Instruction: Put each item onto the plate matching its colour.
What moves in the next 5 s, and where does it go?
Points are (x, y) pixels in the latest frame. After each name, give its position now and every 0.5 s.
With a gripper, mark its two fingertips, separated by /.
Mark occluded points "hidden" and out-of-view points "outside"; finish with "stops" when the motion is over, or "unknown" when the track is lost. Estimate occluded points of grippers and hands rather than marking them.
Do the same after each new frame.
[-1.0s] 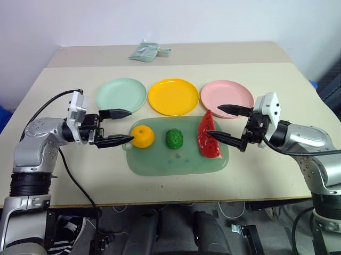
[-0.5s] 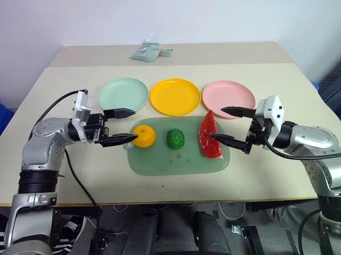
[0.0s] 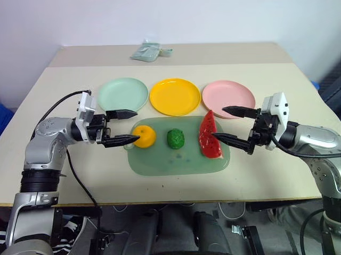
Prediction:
orange fruit: (143, 137) (143, 137) (153, 118) (178, 90) (175, 98) (173, 99) (176, 99) stops
round green vegetable: (175, 139) (175, 139) (177, 139) (177, 139) (176, 139) (173, 139) (176, 137) (177, 130) (178, 129) (180, 128) (180, 125)
left gripper: (138, 114)/(141, 137) (144, 122)/(149, 143) (152, 108)/(159, 124) (175, 82)/(187, 92) (174, 91)/(185, 102) (180, 109)/(180, 128) (182, 123)/(181, 143) (173, 107)/(176, 116) (154, 84)/(160, 91) (171, 106)/(178, 119) (180, 117)/(188, 132)
right gripper: (222, 109)/(211, 133) (220, 109)/(209, 137) (221, 108)/(210, 136) (236, 94)/(216, 112) (239, 90)/(218, 106) (238, 88)/(218, 106) (236, 89)/(216, 107) stops

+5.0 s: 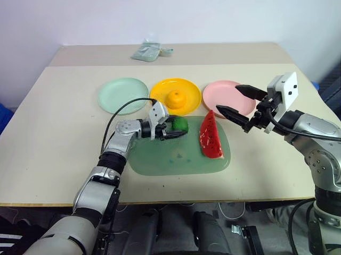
round green vegetable: (180, 125) (128, 82) (121, 97) (118, 100) stops
red watermelon slice: (210, 137) (210, 137) (210, 137) (209, 137) (208, 137) (207, 137) (206, 137) (205, 137) (214, 113) (232, 92) (233, 91)
left gripper: (180, 117)/(188, 132) (119, 77)/(137, 81) (113, 85)/(132, 84) (136, 76)/(150, 91) (144, 107)/(148, 128) (147, 119)/(147, 142) (147, 119)/(148, 142) (148, 118)/(149, 142) (150, 115)/(152, 139) (156, 103)/(164, 124) (150, 106)/(156, 129)
right gripper: (235, 87)/(216, 106) (232, 87)/(214, 106) (233, 87)/(214, 106) (227, 102)/(209, 117) (218, 122)/(204, 129) (211, 133)/(201, 136) (207, 135)/(201, 137) (206, 135)/(201, 135) (216, 110)/(211, 111) (232, 88)/(232, 93) (236, 76)/(219, 92)

